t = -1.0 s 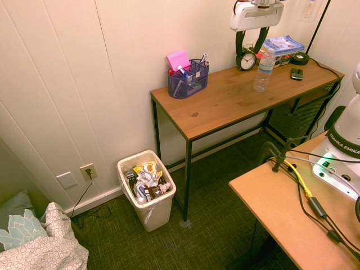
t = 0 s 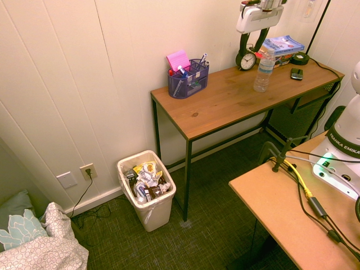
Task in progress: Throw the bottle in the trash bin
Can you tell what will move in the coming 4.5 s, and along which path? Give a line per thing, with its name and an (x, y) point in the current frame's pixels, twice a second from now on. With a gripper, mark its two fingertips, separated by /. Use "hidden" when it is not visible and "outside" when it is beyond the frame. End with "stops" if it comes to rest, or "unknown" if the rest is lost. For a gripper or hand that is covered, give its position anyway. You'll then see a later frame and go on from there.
clear plastic water bottle: (264, 71) (264, 71) (264, 71) (264, 71) (264, 71) (264, 69) (253, 59) (211, 66) (169, 73) (146, 77)
robot gripper: (242, 56)/(255, 52) (250, 54)/(262, 49) (263, 59)/(274, 53) (263, 66)/(274, 59) (261, 66)/(273, 59) (263, 63)/(271, 58) (252, 51)/(260, 48) (208, 58)/(216, 54) (163, 64)/(173, 60) (139, 67)/(150, 63)

